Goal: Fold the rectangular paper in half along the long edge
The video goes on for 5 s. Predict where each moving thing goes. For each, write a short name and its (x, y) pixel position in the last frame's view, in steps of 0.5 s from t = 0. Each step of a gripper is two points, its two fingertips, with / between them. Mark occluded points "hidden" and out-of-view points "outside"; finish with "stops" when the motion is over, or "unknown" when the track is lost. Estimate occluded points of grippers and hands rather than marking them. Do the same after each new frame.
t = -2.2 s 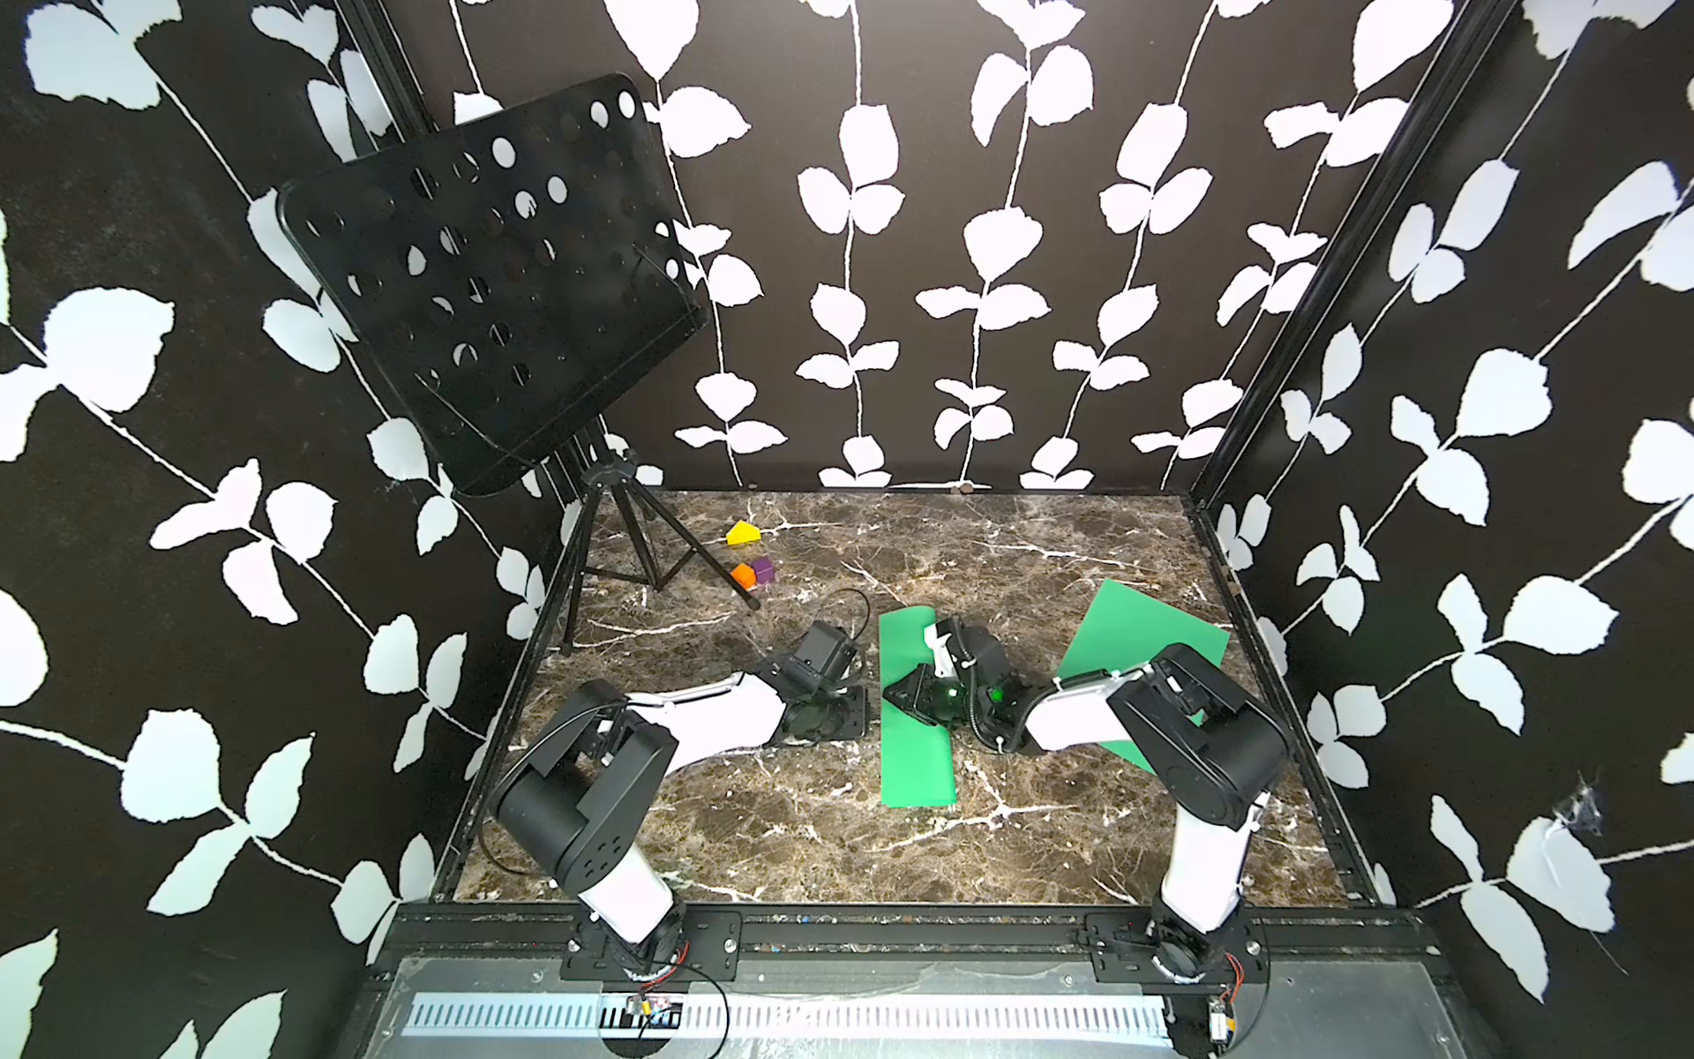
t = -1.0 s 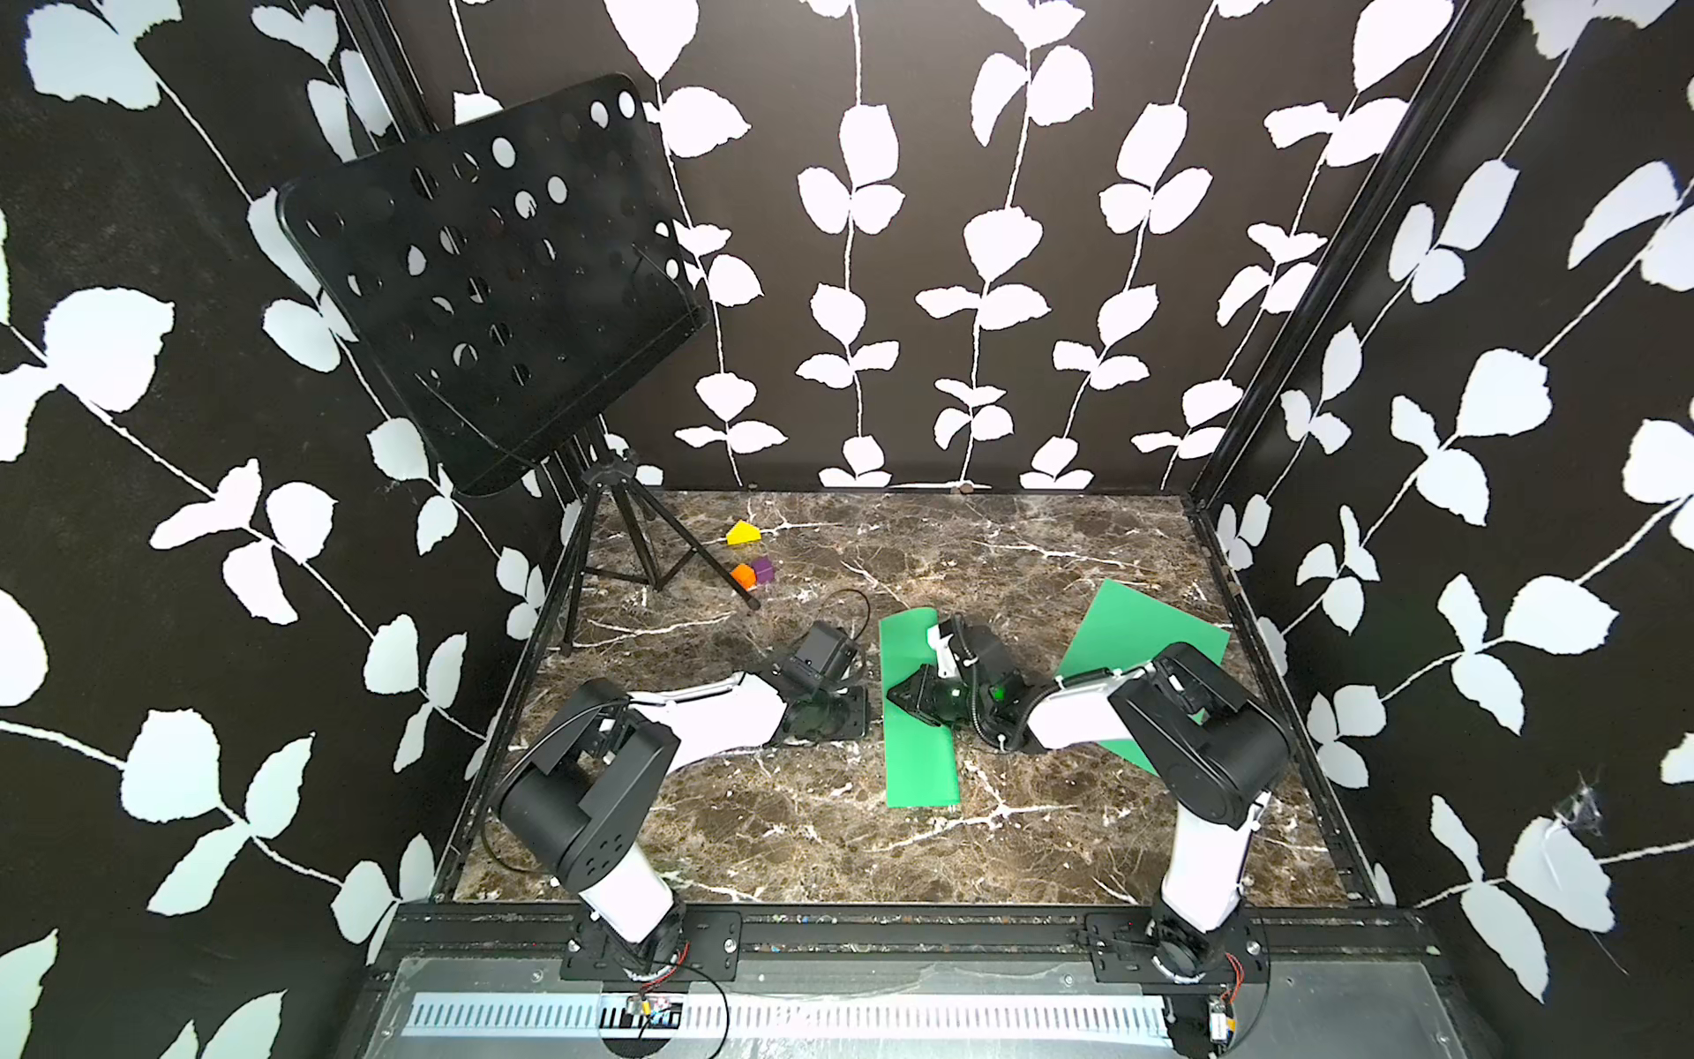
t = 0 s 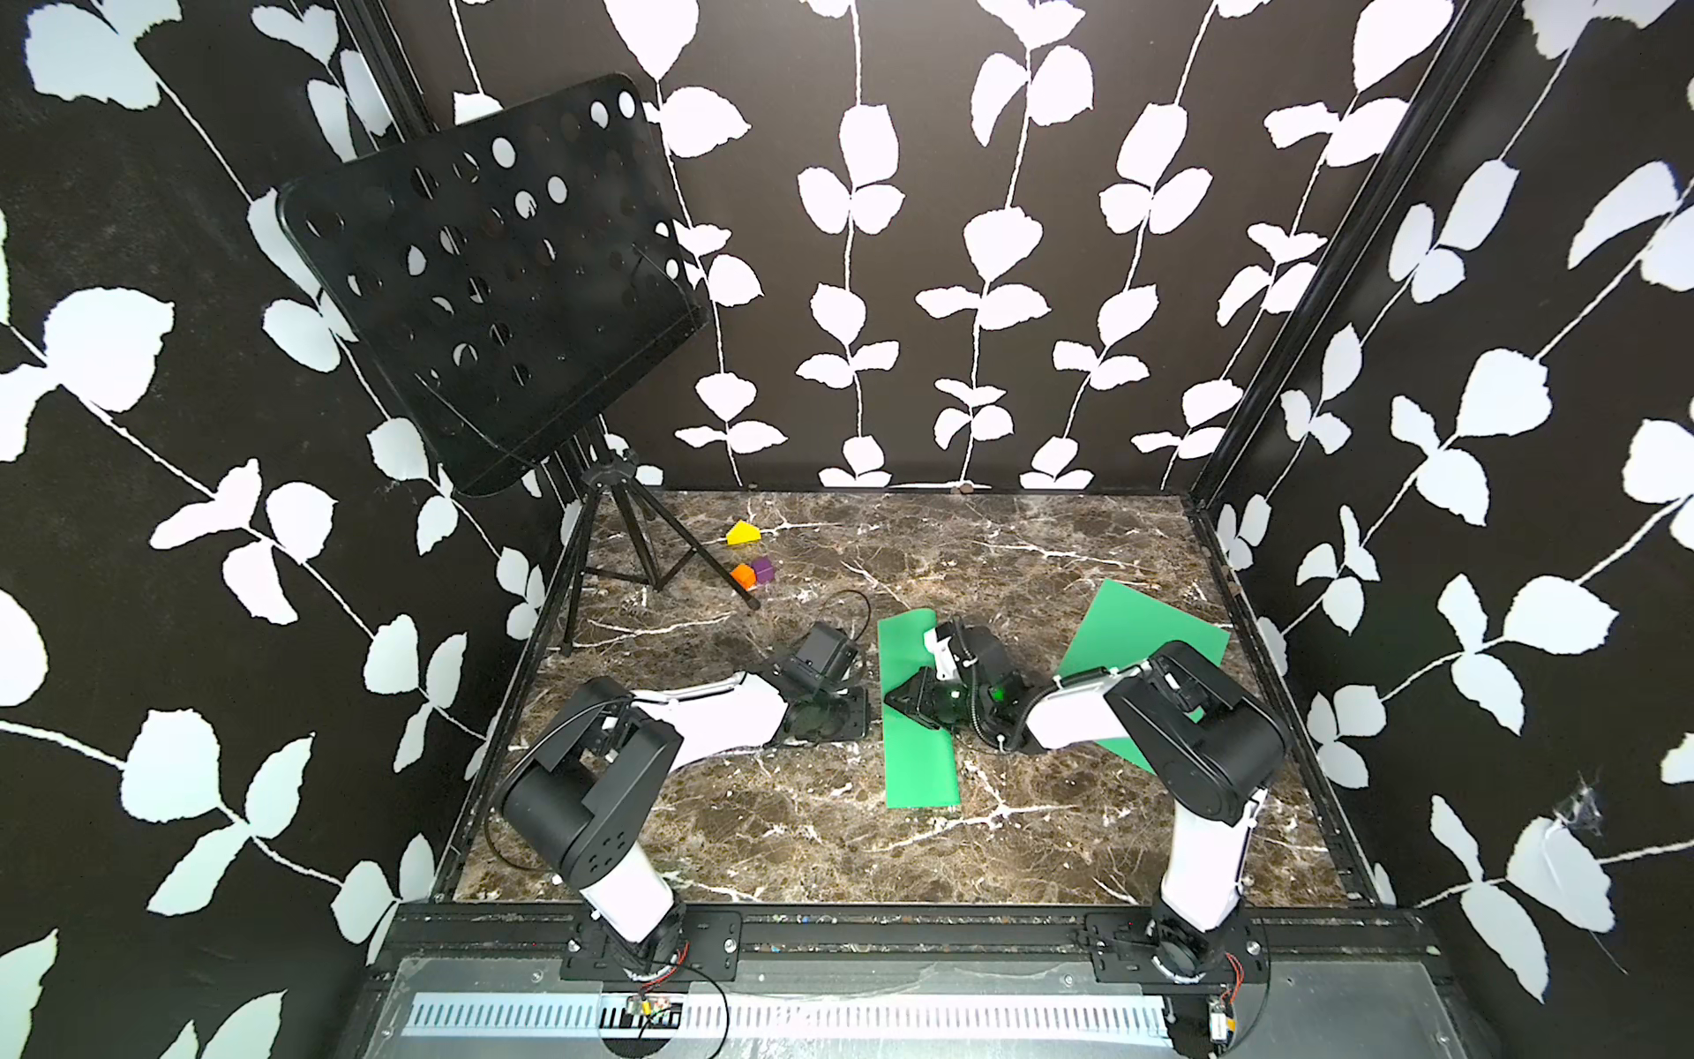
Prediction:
right gripper: (884, 691)/(884, 702) (881, 694)/(881, 704) (881, 694)/(881, 704) (884, 695)/(884, 706) (887, 694)/(887, 704) (885, 694)/(885, 704) (899, 694)/(899, 703) (918, 694)/(918, 702) (924, 699)/(924, 710) (924, 702)/(924, 710) (921, 687)/(921, 695)

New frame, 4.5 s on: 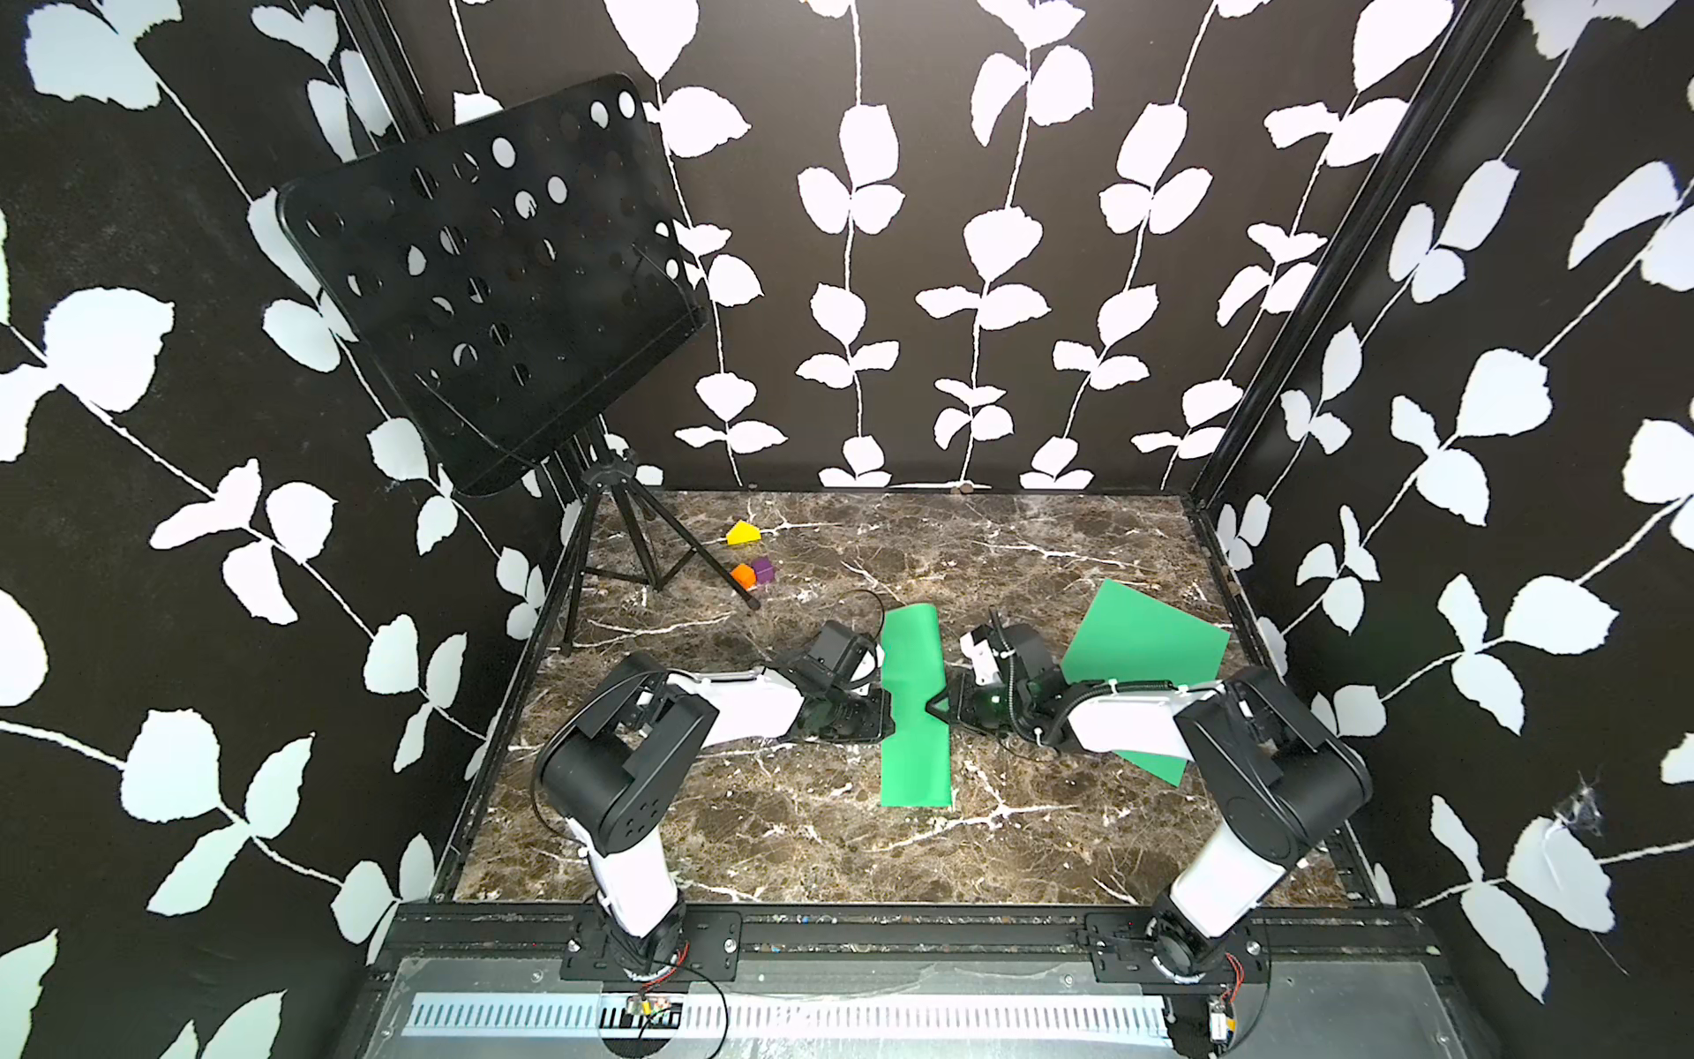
right gripper: (924, 702)/(924, 710) (921, 687)/(921, 695) (918, 672)/(918, 680) (915, 655)/(915, 663) (915, 643)/(915, 651) (915, 637)/(915, 645) (910, 627)/(910, 635) (905, 615)/(905, 623) stops

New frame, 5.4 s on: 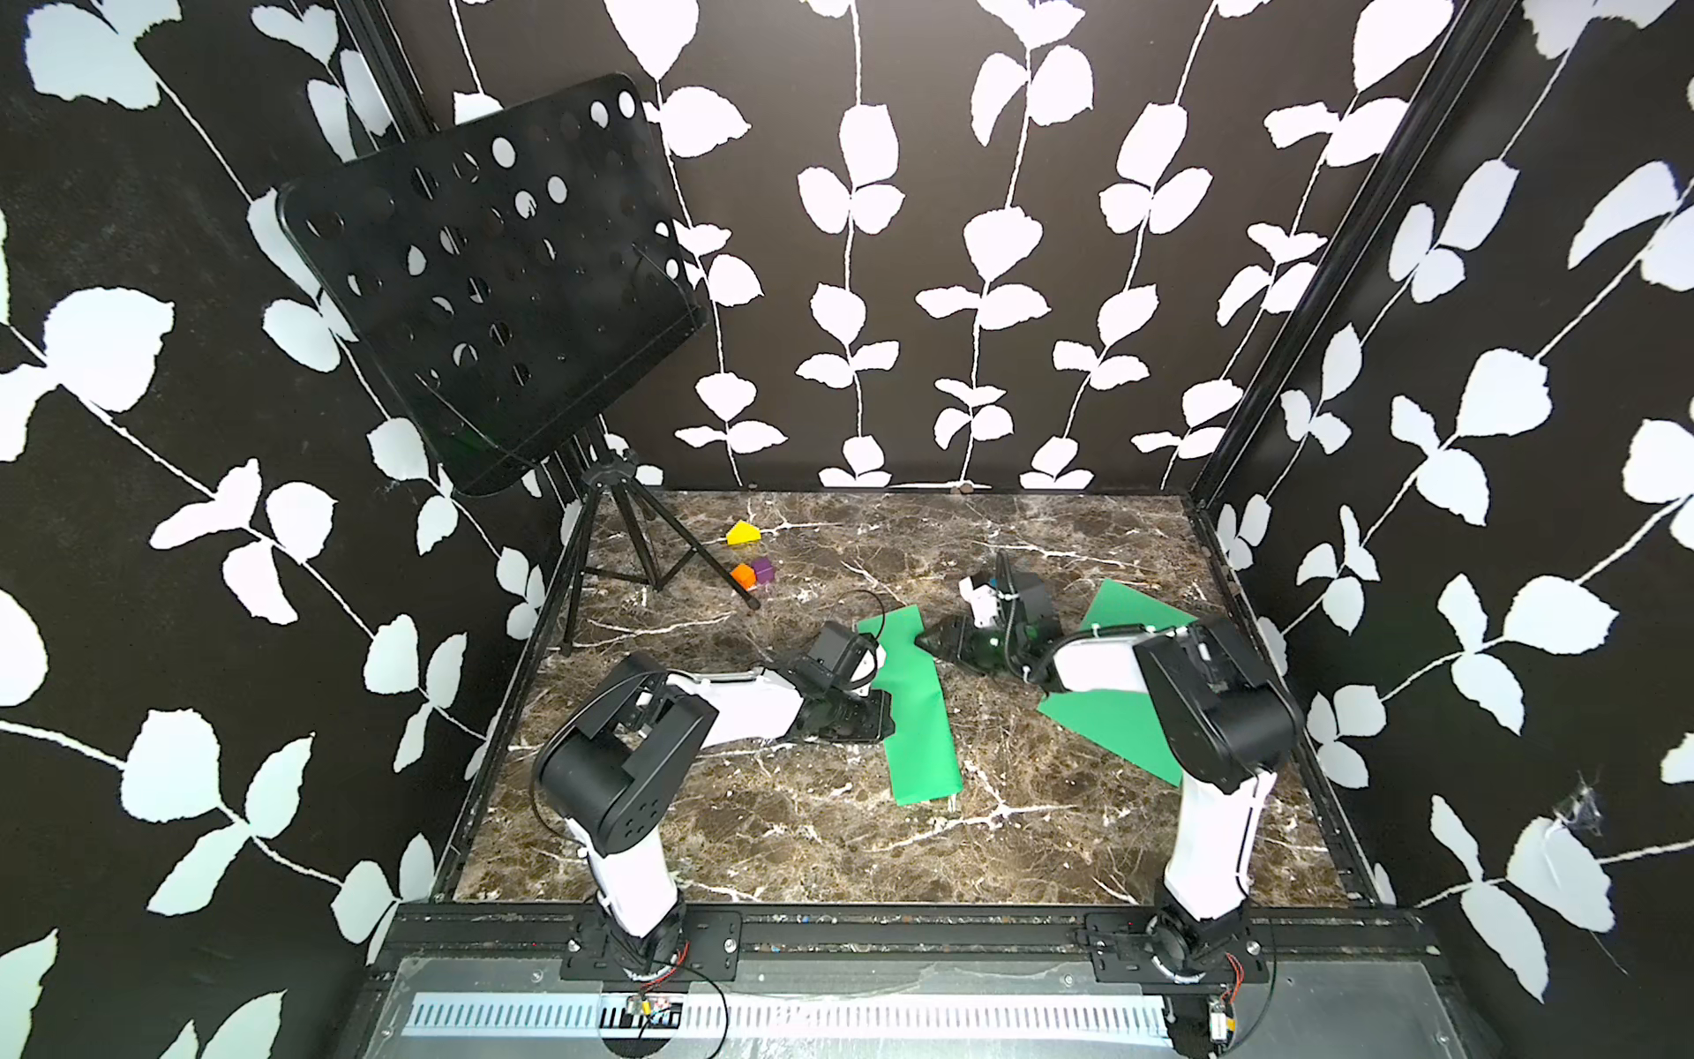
right gripper: (916, 638)/(916, 646) (929, 683)/(929, 691) (934, 695)/(934, 703) (937, 712)/(937, 719) (938, 726)/(938, 734) (934, 736)/(934, 744) (934, 746)/(934, 754) (936, 762)/(936, 770) (945, 780)/(945, 788) (942, 785)/(942, 793) (936, 740)/(936, 748)

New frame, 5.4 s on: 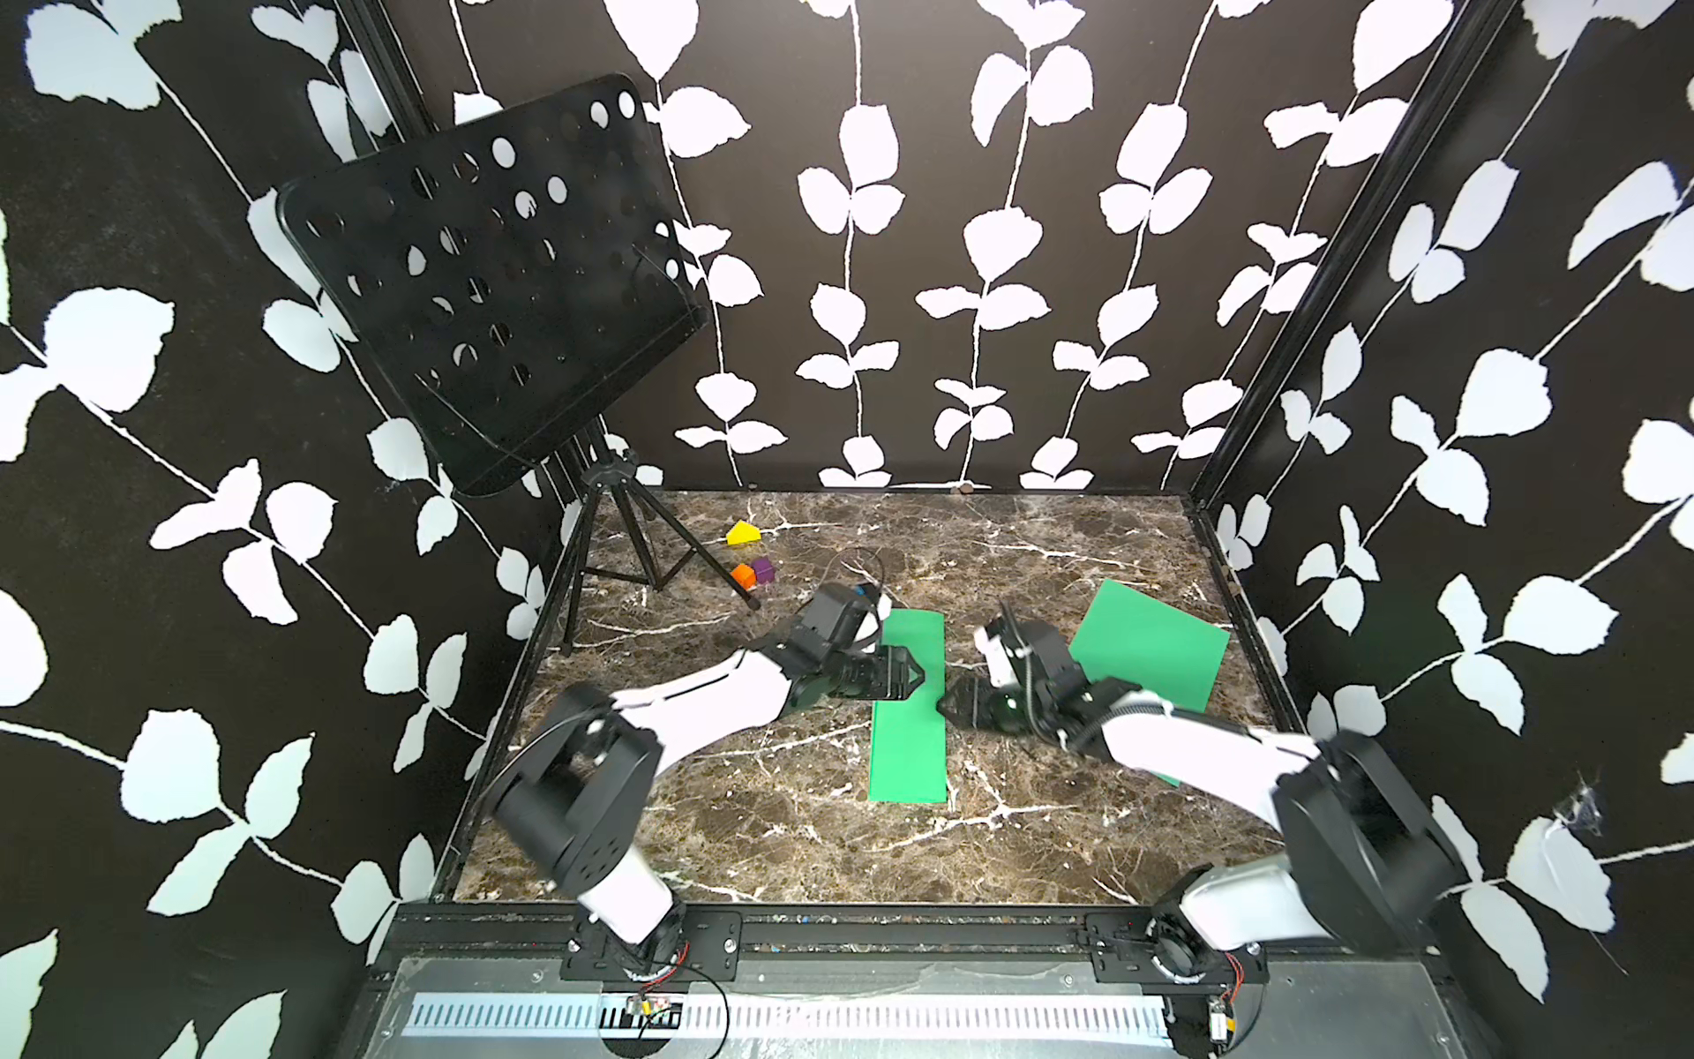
folded green paper: (908, 707) (908, 707) (929, 694) (941, 727) (945, 733) (945, 736) (943, 736) (945, 734) (945, 733) (947, 733) (955, 717)
left gripper: (924, 680)/(921, 667) (850, 744)/(850, 715) (855, 739)/(855, 712) (882, 742)/(882, 716) (946, 759)/(949, 742) (935, 780)/(941, 769) (932, 781)/(937, 770) (932, 781)/(937, 770) (932, 781)/(937, 770) (929, 781)/(935, 770) (927, 770)/(933, 755)
right gripper: (937, 702)/(937, 710) (884, 654)/(887, 662) (950, 622)/(953, 630) (993, 683)/(995, 693) (993, 708)/(995, 716) (973, 724)/(975, 732) (964, 748)/(967, 756) (1001, 732)/(1003, 740) (1025, 716)/(1028, 724) (1039, 700)/(1042, 708) (1008, 689)/(1011, 697)

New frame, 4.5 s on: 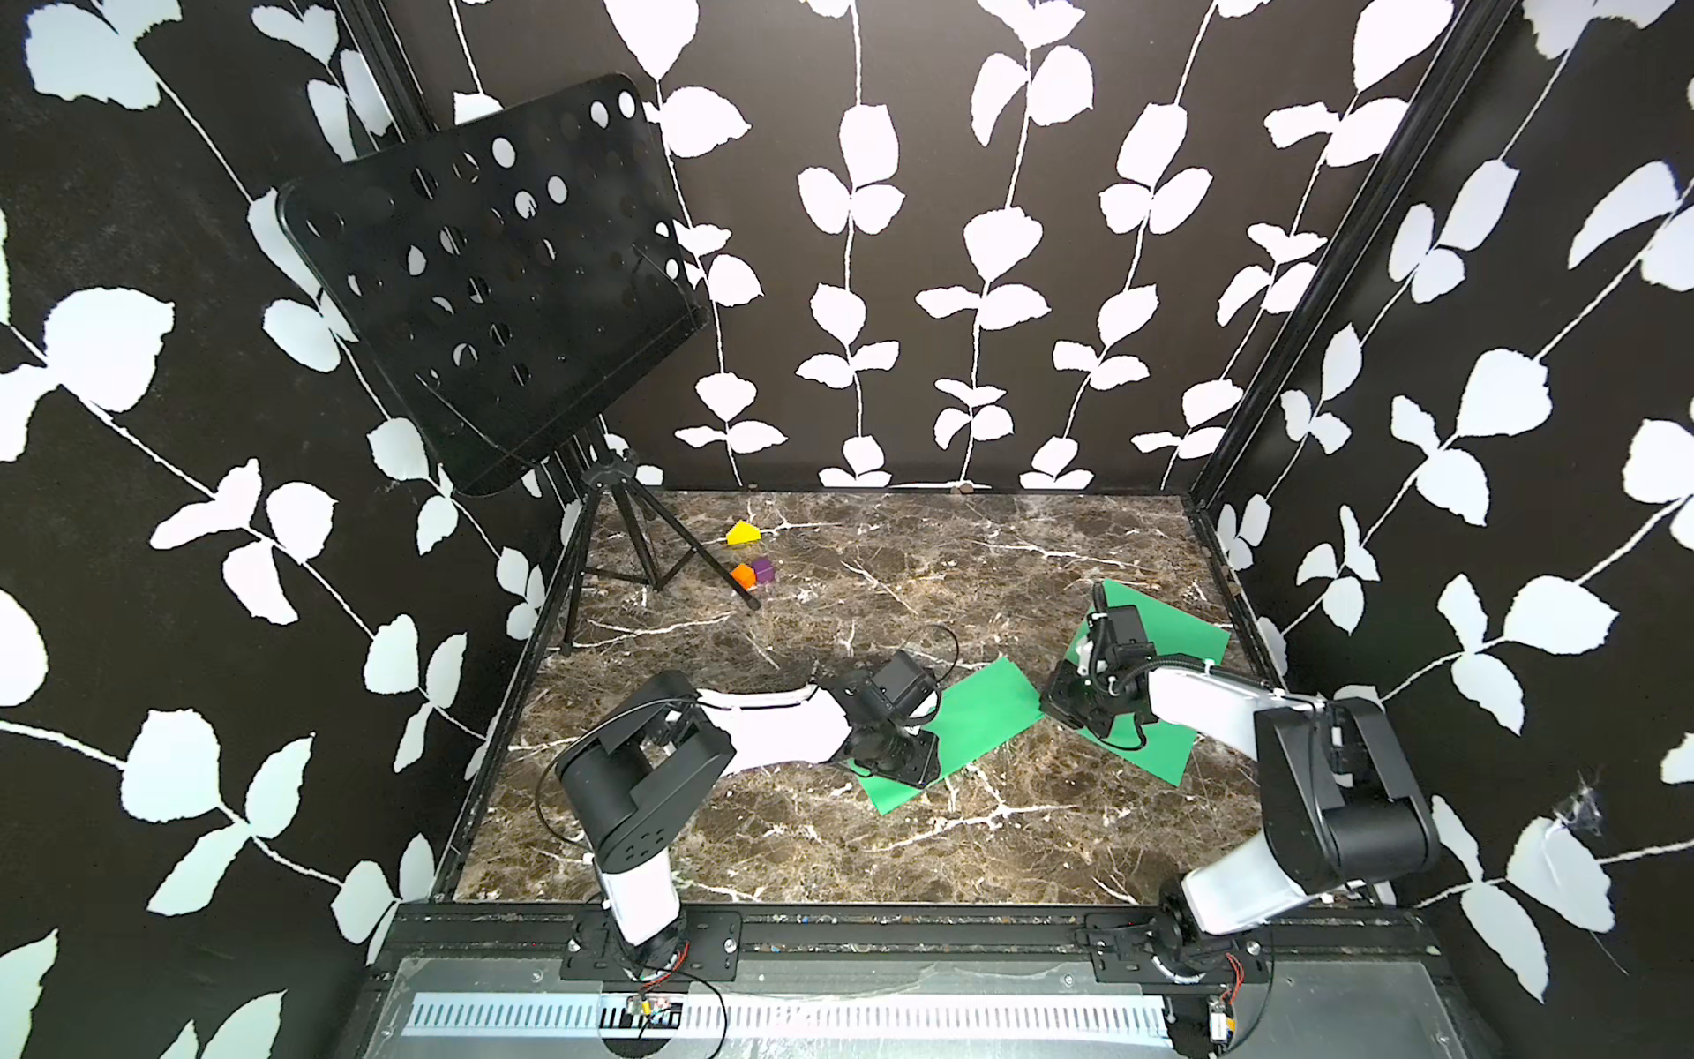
folded green paper: (948, 733) (955, 716) (963, 698) (967, 690) stops
left gripper: (929, 781)/(934, 770) (927, 769)/(933, 754) (925, 757)/(932, 737) (934, 743)/(941, 723) (950, 729)/(956, 710) (957, 719)/(963, 700) (926, 728)/(934, 704) (933, 723)/(938, 704) (939, 717)/(941, 704) (935, 713)/(935, 702) (926, 710)/(926, 699)
right gripper: (1040, 699)/(1043, 707) (1006, 688)/(1009, 696) (972, 677)/(975, 685) (961, 670)/(963, 678) stops

